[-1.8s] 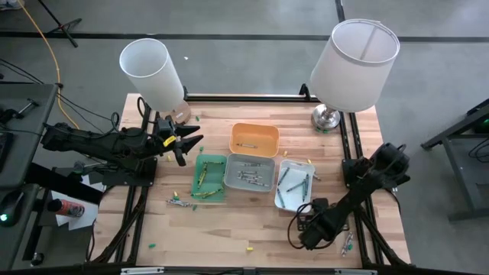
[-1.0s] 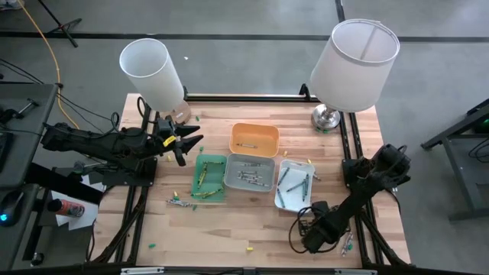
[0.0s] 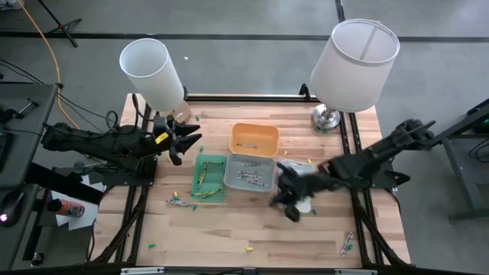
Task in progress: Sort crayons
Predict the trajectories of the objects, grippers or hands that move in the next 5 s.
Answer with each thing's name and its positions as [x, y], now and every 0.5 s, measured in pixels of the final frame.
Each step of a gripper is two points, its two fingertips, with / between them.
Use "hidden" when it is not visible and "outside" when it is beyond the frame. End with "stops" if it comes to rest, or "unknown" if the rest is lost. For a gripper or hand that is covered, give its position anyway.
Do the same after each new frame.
gray crayon: hidden [241, 161] [240, 156] hidden hidden hidden [251, 152] stops
robot's left gripper: [200, 127]/[202, 134] [211, 131]/[212, 140] [213, 131]/[215, 140] [196, 116]/[196, 124] [194, 115]/[194, 124] [194, 115]/[194, 124] [199, 120]/[200, 129] [207, 138]/[208, 147] [207, 138]/[208, 148] [206, 133]/[208, 142] [181, 184]/[179, 194]
robot's right gripper: [272, 202]/[272, 201] [242, 164]/[242, 164] [242, 161]/[242, 161] [237, 147]/[237, 147] [253, 142]/[253, 142] [252, 145]/[254, 138] [258, 151]/[261, 140] [274, 159]/[279, 147] [293, 171]/[299, 161] [291, 174]/[295, 165] [291, 173]/[295, 164]

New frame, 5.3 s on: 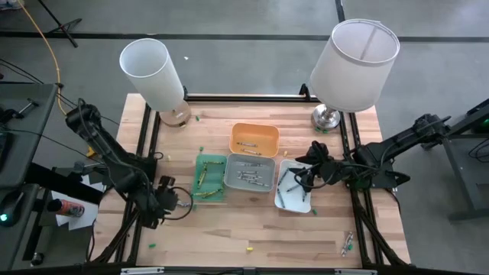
gray crayon: [176, 203] [176, 203] [176, 203] hidden hidden hidden [244, 150] [248, 145] [251, 140] [259, 141] [264, 138]
robot's left gripper: [174, 203]/[170, 212] [167, 199]/[165, 208] [168, 200]/[166, 209] [167, 203]/[167, 206] [162, 223]/[162, 223] [221, 167]/[221, 167] [248, 157]/[248, 157] [252, 150]/[252, 150] [252, 147]/[252, 148] [234, 139]/[237, 147] [218, 127]/[221, 135]
robot's right gripper: [290, 168]/[295, 160] [289, 164]/[295, 156] [291, 168]/[297, 160] [291, 168]/[297, 160] [291, 169]/[296, 160] [275, 165]/[278, 155] [254, 152]/[258, 141] [248, 147]/[251, 138] [250, 140]/[251, 140] [266, 133]/[266, 133] [265, 134]/[265, 134]

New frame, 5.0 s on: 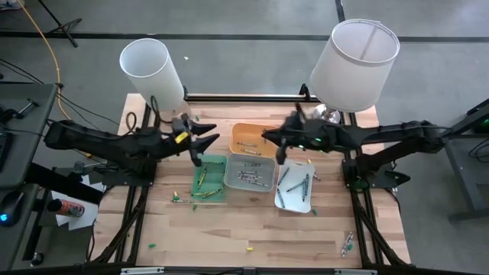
gray crayon: [264, 137] hidden hidden [248, 136] stops
robot's left gripper: [217, 126]/[220, 134] [210, 118]/[213, 127] [211, 119]/[213, 128] [201, 124]/[201, 134] [200, 122]/[202, 131] [200, 120]/[202, 129] [200, 120]/[202, 129] [200, 120]/[202, 129] [200, 120]/[202, 129] [199, 120]/[201, 128] [192, 114]/[194, 123]
robot's right gripper: [264, 133]/[264, 133] [252, 139]/[252, 139] [251, 143]/[253, 140] [264, 145]/[269, 138] [311, 177]/[316, 172] [324, 186]/[326, 178] [317, 183]/[320, 175] [315, 177]/[318, 172] [314, 180]/[316, 174] [316, 180]/[316, 179] [319, 174]/[319, 174]

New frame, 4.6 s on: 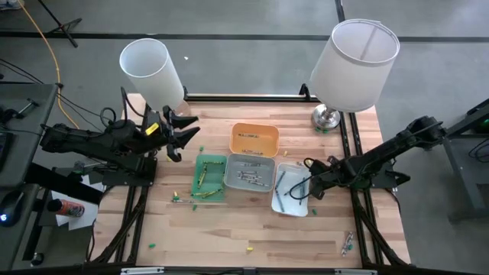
gray crayon: hidden hidden [298, 150] [268, 146] [255, 144] [253, 144] [253, 144] [254, 144] [254, 147] [254, 151] [254, 152]
robot's left gripper: [198, 118]/[200, 127] [191, 113]/[193, 123] [199, 117]/[201, 126] [226, 141]/[227, 151] [236, 138]/[237, 147] [254, 135]/[255, 145] [255, 138]/[255, 143] [255, 141]/[255, 141] [254, 136]/[254, 136] [253, 127]/[253, 127] [236, 133]/[236, 133]
robot's right gripper: [316, 179]/[316, 179] [321, 171]/[321, 171] [294, 155]/[294, 155] [261, 150]/[261, 150] [257, 150]/[257, 150] [256, 151]/[256, 151] [256, 150]/[256, 150] [256, 150]/[257, 149] [256, 150]/[257, 148] [258, 132]/[259, 130] [271, 138]/[271, 136]

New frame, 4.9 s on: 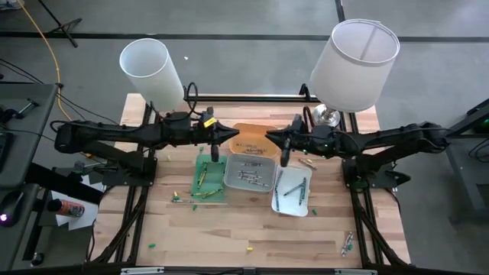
gray crayon: [182, 201] [182, 201] [182, 201] [182, 201] [182, 201] [182, 201] hidden [200, 171] [204, 162] [220, 149] [241, 140]
robot's left gripper: [240, 131]/[240, 131] [225, 140]/[225, 140] [217, 167]/[217, 167] [185, 188]/[185, 188] [181, 197]/[181, 203] [181, 196]/[181, 207] [179, 203]/[179, 203] [190, 211]/[190, 211] [199, 159]/[199, 159] [220, 150]/[220, 150] [243, 144]/[243, 144]
robot's right gripper: [265, 134]/[266, 132] [285, 168]/[285, 166] [272, 166]/[272, 164] [270, 143]/[271, 142] [270, 145]/[271, 143] [272, 147]/[274, 146] [274, 148]/[275, 146] [269, 149]/[270, 147] [275, 122]/[276, 120] [255, 128]/[256, 126] [241, 139]/[244, 132]

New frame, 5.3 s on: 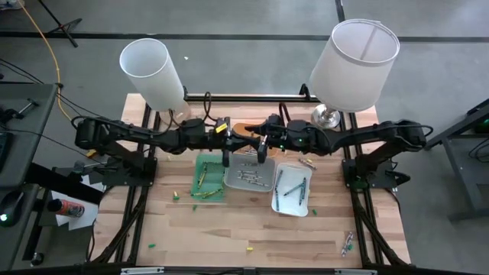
gray crayon: [252, 137] [252, 131] [251, 129] [253, 125] [260, 138] hidden hidden [258, 144] stops
robot's left gripper: [253, 141]/[253, 141] [252, 131]/[252, 131] [252, 129]/[252, 129] [249, 128]/[250, 131] [225, 137]/[227, 144] [212, 136]/[213, 142] [211, 135]/[212, 141] [209, 133]/[210, 139] [209, 133]/[210, 139] [207, 129]/[209, 135] [207, 128]/[209, 134]
robot's right gripper: [242, 137]/[245, 129] [248, 128]/[250, 123] [249, 124]/[250, 120] [252, 120]/[252, 119] [258, 134]/[258, 134] [251, 140]/[251, 140] [253, 143]/[254, 141] [257, 149]/[261, 141] [298, 162]/[305, 159] [310, 165]/[318, 166] [315, 166]/[323, 168]

